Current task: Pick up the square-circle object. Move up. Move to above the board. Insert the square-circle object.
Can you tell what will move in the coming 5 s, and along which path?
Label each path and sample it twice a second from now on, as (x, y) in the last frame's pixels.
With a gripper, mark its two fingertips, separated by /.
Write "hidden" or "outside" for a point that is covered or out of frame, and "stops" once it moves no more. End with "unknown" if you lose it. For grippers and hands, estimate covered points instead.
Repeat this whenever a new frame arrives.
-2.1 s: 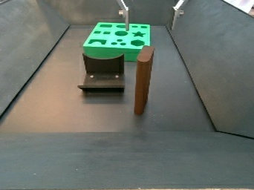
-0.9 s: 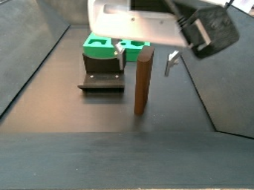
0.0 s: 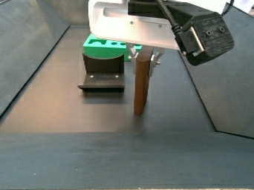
brown square-circle peg: (142, 80) (144, 80) (146, 77) (149, 57) (175, 42) (199, 14) (185, 5) (164, 5) hidden hidden hidden
robot gripper: (135, 74)/(150, 76) (137, 74)/(153, 76) (138, 70)/(153, 73) (141, 49)/(158, 52) (167, 29)/(187, 31) outside outside outside outside outside outside

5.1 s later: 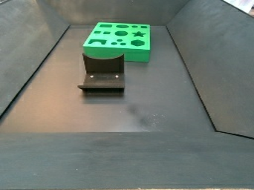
brown square-circle peg: hidden (138, 1) (141, 3) (142, 4) (142, 5) (139, 6) (140, 7) (140, 7) (140, 7) (140, 8) (140, 14)
robot gripper: outside outside outside outside outside outside (139, 0)/(139, 1) outside outside (139, 1)/(139, 2) (140, 9)/(140, 11)

